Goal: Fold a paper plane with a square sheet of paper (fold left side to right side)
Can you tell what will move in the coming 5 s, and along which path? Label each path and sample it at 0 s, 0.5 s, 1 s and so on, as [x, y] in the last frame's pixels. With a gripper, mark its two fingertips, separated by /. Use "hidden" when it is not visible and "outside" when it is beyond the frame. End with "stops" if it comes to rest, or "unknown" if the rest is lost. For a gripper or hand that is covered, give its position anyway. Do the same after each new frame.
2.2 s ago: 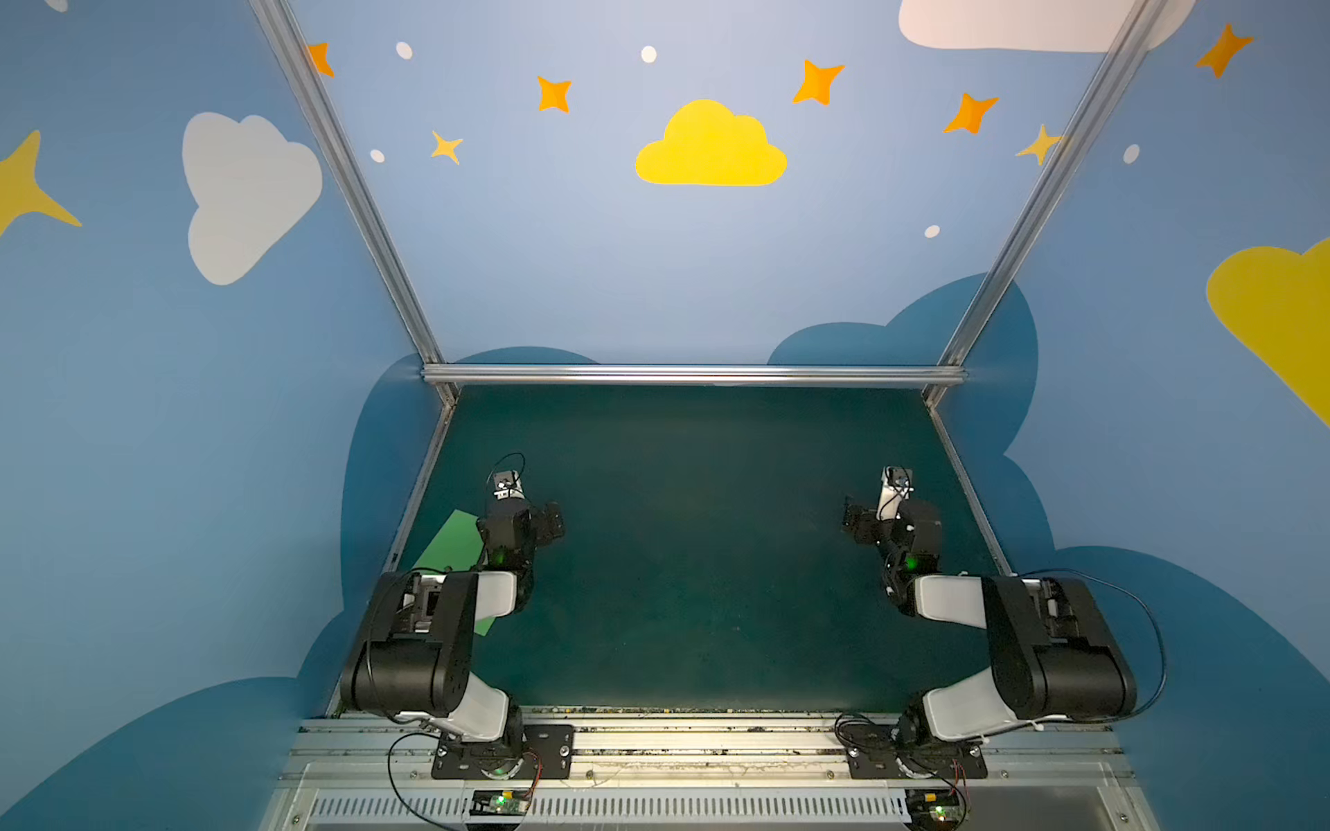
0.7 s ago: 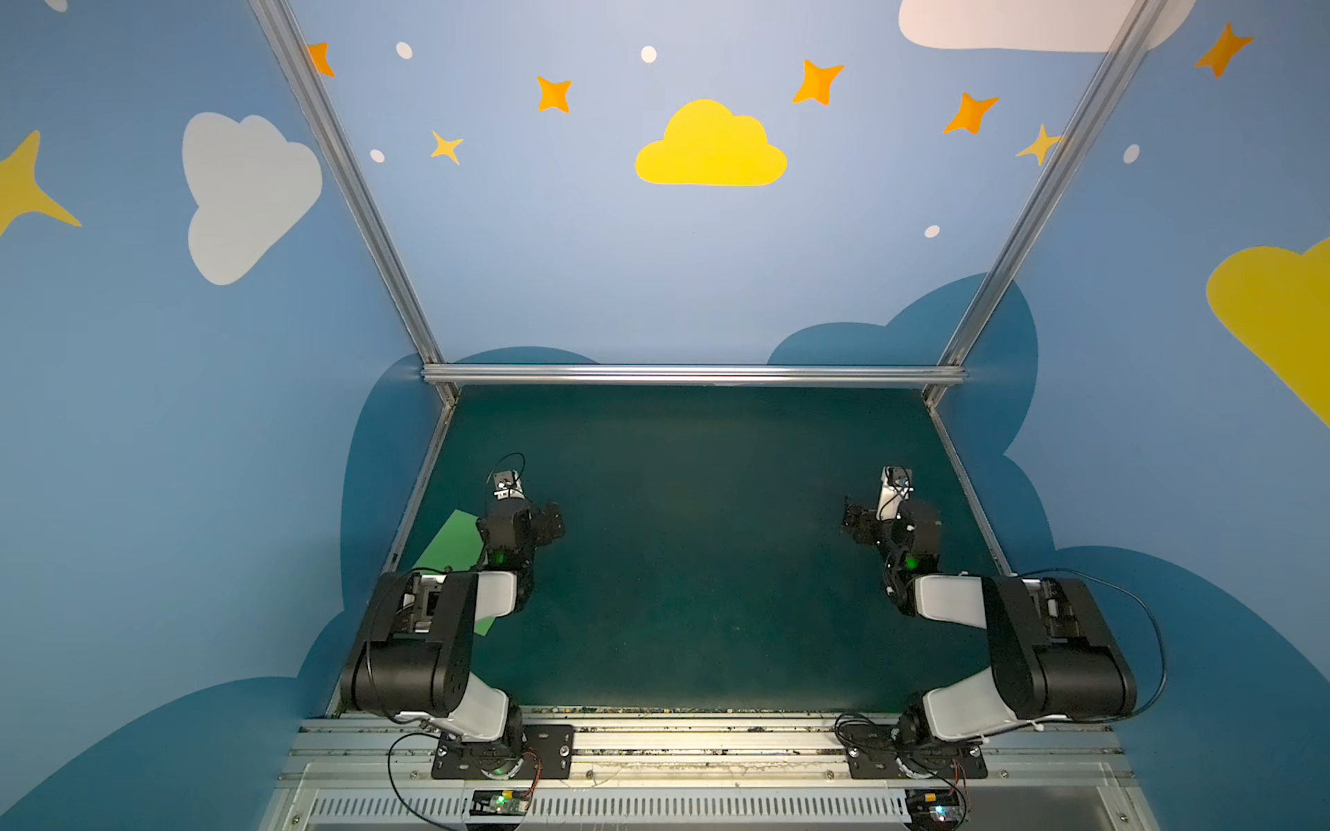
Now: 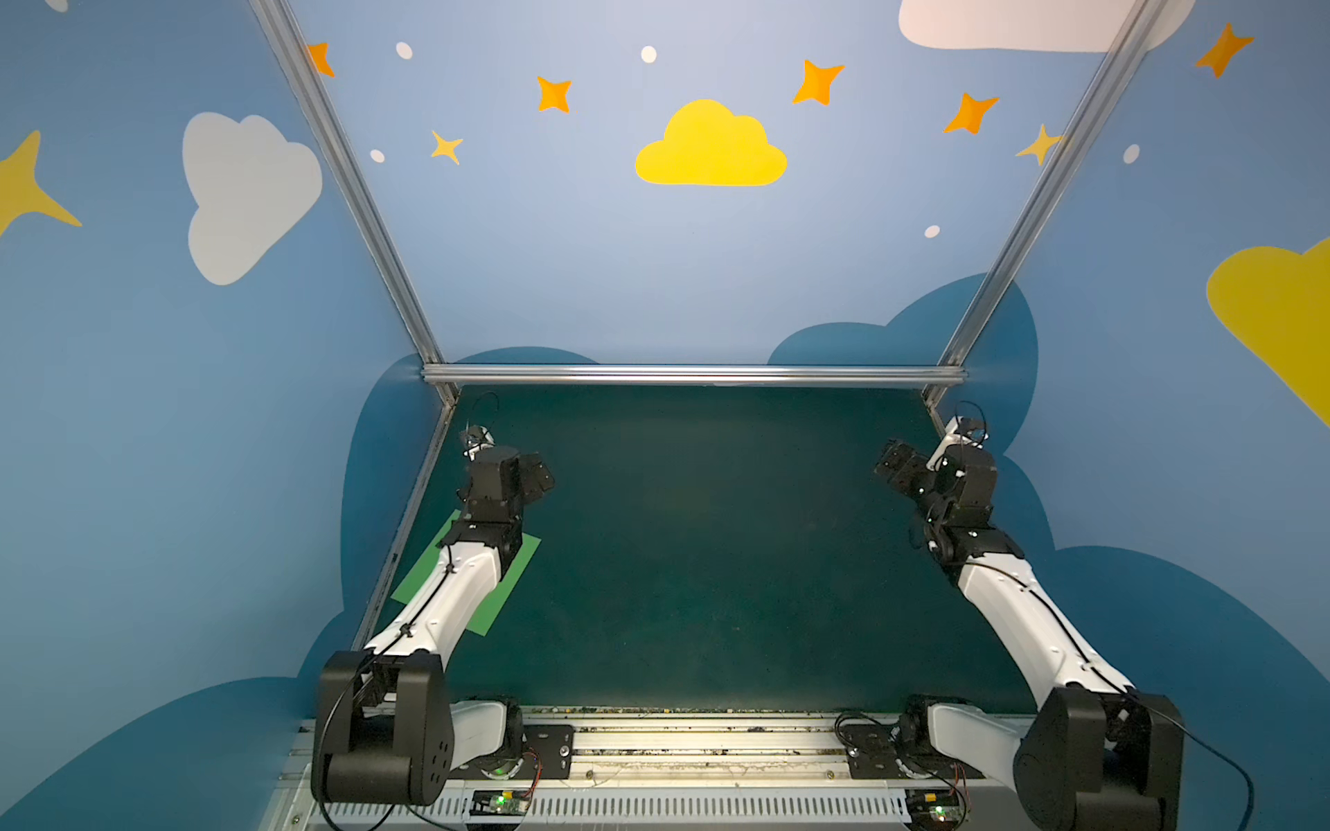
green square paper: [468, 569] [468, 569] [468, 569] [468, 569] [468, 569] [468, 569] [468, 569] [494, 557] [559, 526] [572, 519] [572, 519]
left gripper: [549, 488]/[545, 465] [524, 557]/[546, 521] [541, 549]/[578, 513] [599, 546]/[644, 517] [634, 547]/[678, 523] [518, 549]/[559, 504] [509, 561]/[547, 527] [519, 560]/[560, 527] [561, 538]/[608, 493] [567, 530]/[616, 483] [622, 542]/[674, 505]
right gripper: [877, 474]/[887, 447] [835, 501]/[835, 478] [832, 507]/[830, 484] [828, 512]/[826, 490] [824, 515]/[819, 494] [817, 519]/[813, 498] [820, 519]/[819, 497] [820, 519]/[821, 497] [817, 519]/[816, 497] [811, 524]/[809, 504] [793, 535]/[789, 522]

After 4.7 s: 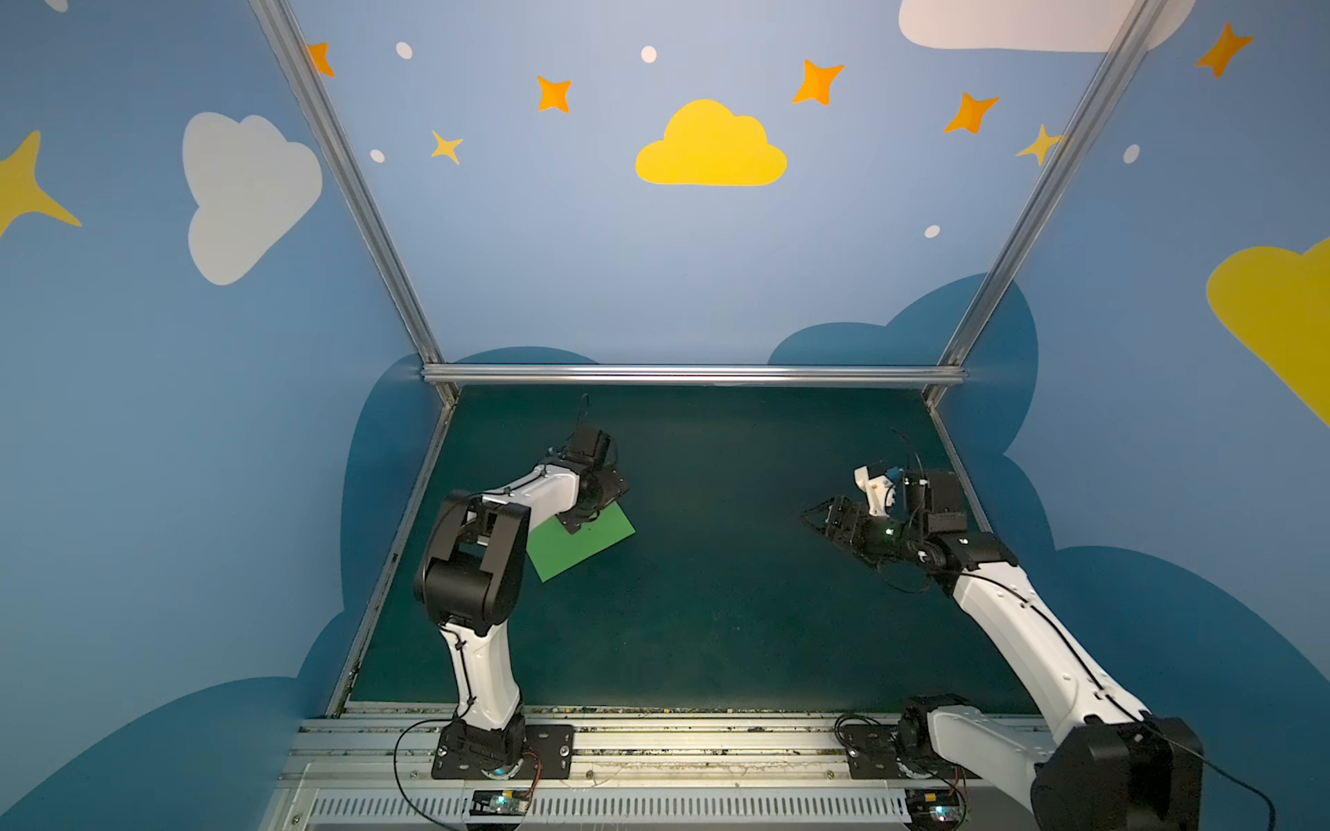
left gripper: [574, 530]/[624, 486] [665, 553]/[719, 521] [583, 529]/[635, 485] [563, 533]/[616, 488] [545, 536]/[598, 490] stops
right gripper: [806, 528]/[804, 511] [781, 542]/[775, 532] [718, 545]/[712, 539] [670, 537]/[666, 531] [626, 530]/[624, 523] [628, 526]/[626, 520] [631, 522]/[629, 516] [608, 526]/[608, 520] [591, 526]/[591, 520] [600, 511]/[595, 503] [610, 514]/[607, 506]

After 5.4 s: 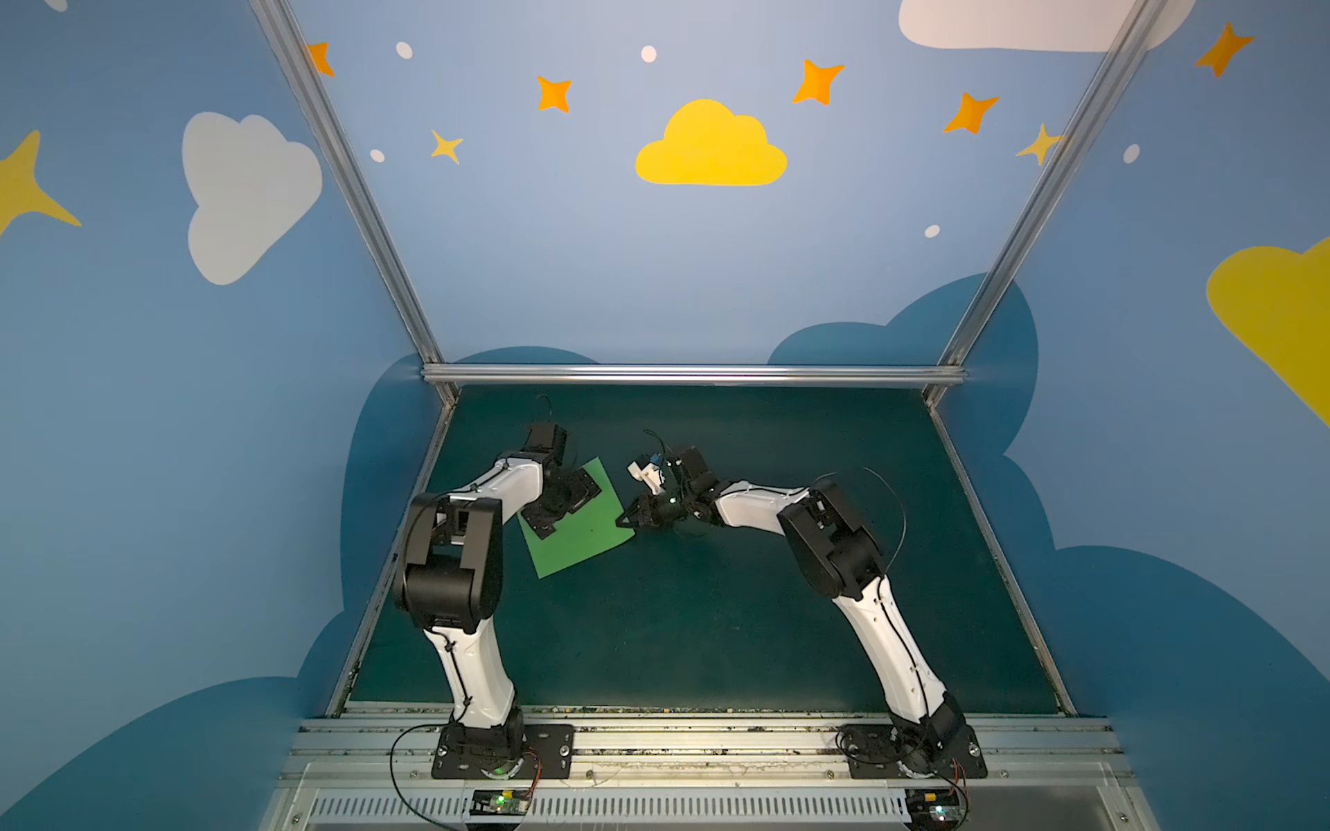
green square paper: [569, 517] [633, 507] [705, 499] [715, 473] [713, 453] [713, 449] [722, 453] [731, 464] [735, 517] [701, 573] [691, 585]
left gripper: [545, 536]/[598, 490] [581, 538]/[620, 493] [619, 553]/[646, 501] [649, 555]/[676, 497] [677, 546]/[692, 486] [691, 531]/[698, 476] [694, 518]/[703, 471] [697, 507]/[706, 472] [696, 512]/[699, 507] [671, 543]/[678, 537] [667, 552]/[675, 548]
right gripper: [617, 526]/[617, 519] [658, 489]/[658, 483] [706, 459]/[706, 455] [720, 436]/[720, 431] [720, 411]/[720, 406] [726, 404]/[727, 400] [748, 413]/[749, 409] [772, 435]/[772, 429] [801, 526]/[791, 510] [776, 554]/[767, 542] [741, 560]/[739, 552]

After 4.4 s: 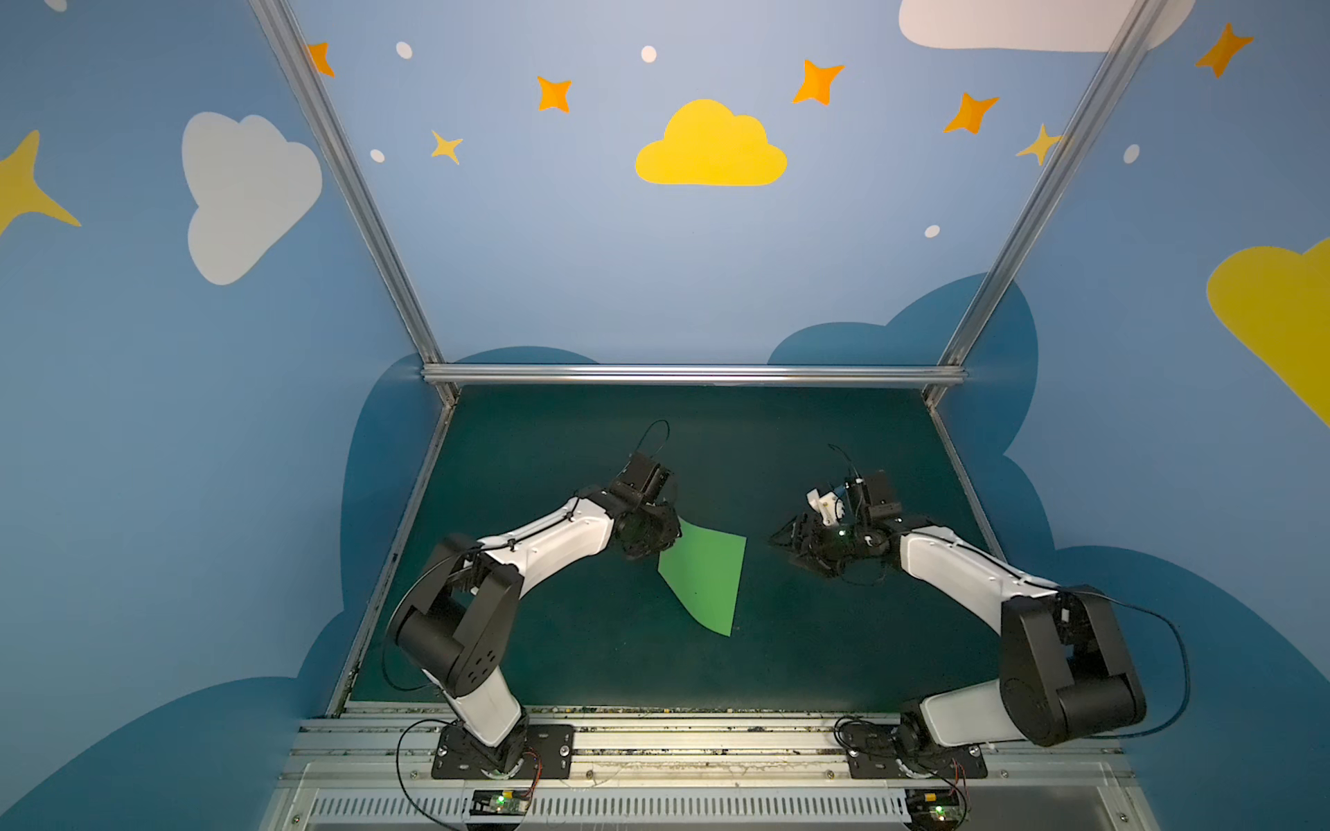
left gripper: [671, 542]/[678, 536] [669, 551]/[678, 546] [652, 565]/[661, 561] [657, 565]/[665, 561] [678, 565]/[686, 561] [700, 567]/[709, 563] [705, 567]/[713, 563] [706, 565]/[715, 561] [711, 563]/[719, 559] stops
right gripper: [781, 553]/[771, 540] [744, 561]/[742, 553] [719, 553]/[719, 546] [717, 563]/[715, 557] [715, 567]/[715, 561] [719, 567]/[719, 561] [723, 559]/[721, 553] [731, 534]/[727, 526] [731, 540]/[727, 532] stops

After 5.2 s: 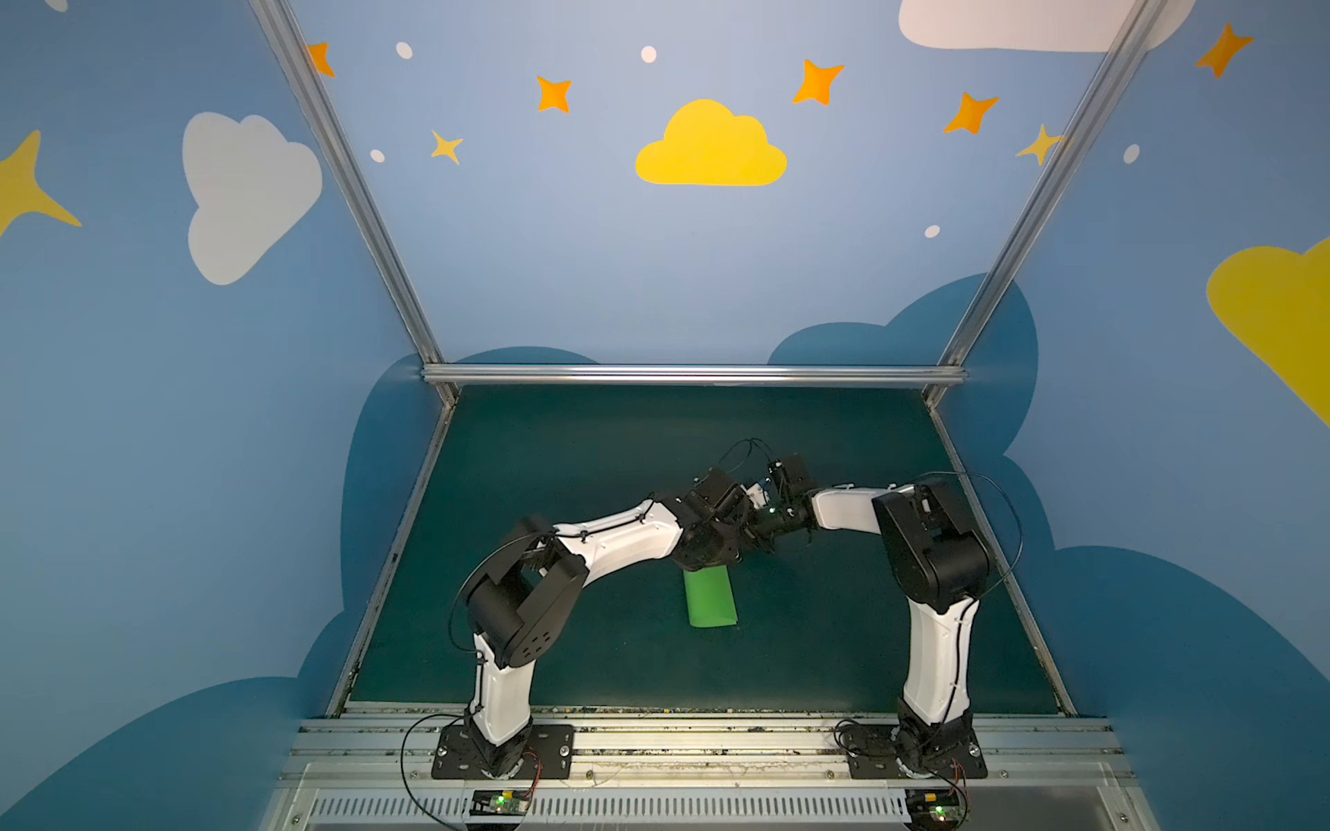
left gripper: [719, 563]/[729, 557] [692, 557]/[711, 548] [688, 569]/[705, 563] stops
right gripper: [719, 544]/[717, 538] [717, 544]/[715, 538] [717, 544]/[715, 538] [727, 538]/[724, 531] [737, 550]/[732, 543] [738, 559]/[734, 553] [735, 560]/[732, 554] [731, 561]/[729, 555] [719, 567]/[717, 561] stops

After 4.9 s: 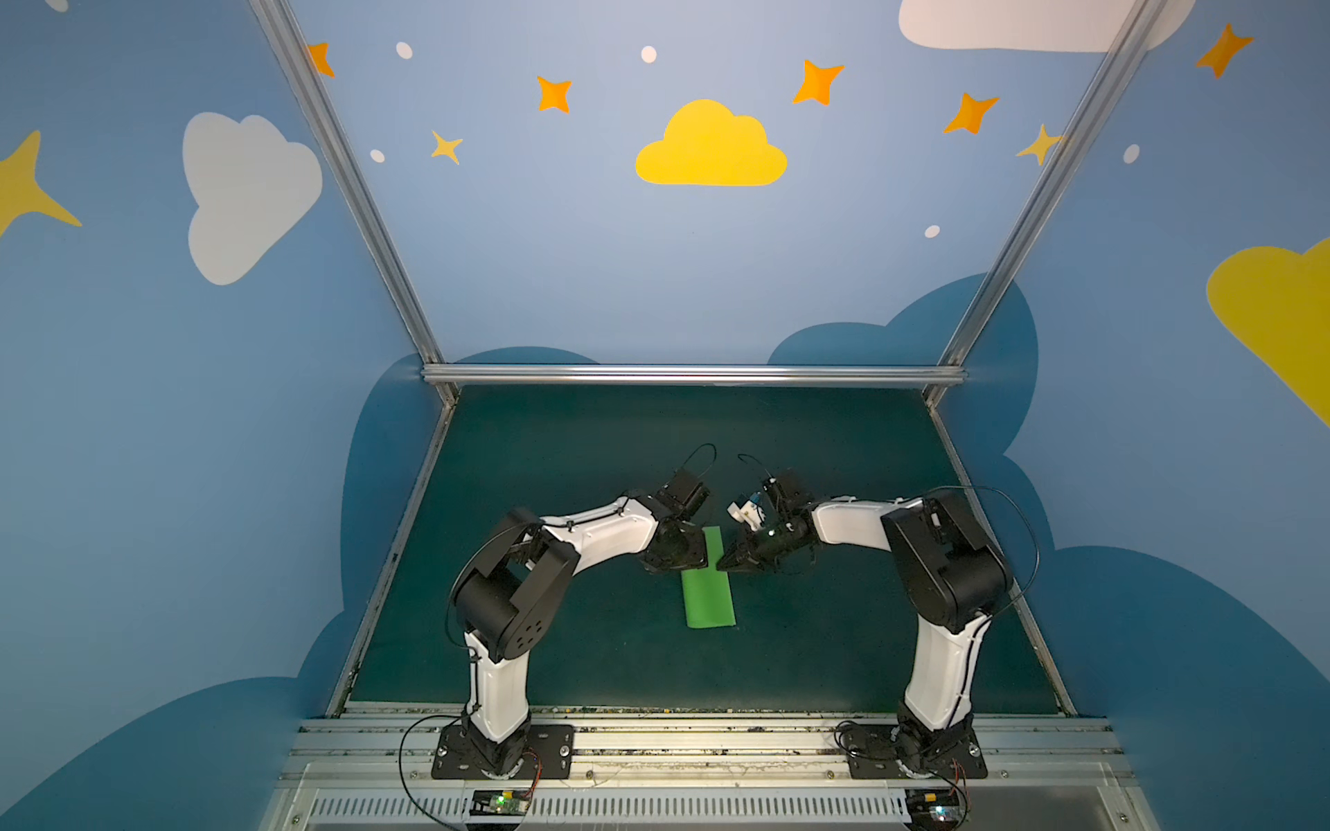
left gripper: [688, 569]/[705, 565] [688, 569]/[705, 565] [689, 569]/[706, 564] [690, 569]/[706, 563] [688, 567]/[705, 560] [677, 554]/[695, 546] [679, 574]/[694, 566] [681, 581]/[693, 573] [678, 565]/[691, 557] [675, 563]/[688, 557] [649, 560]/[664, 550]

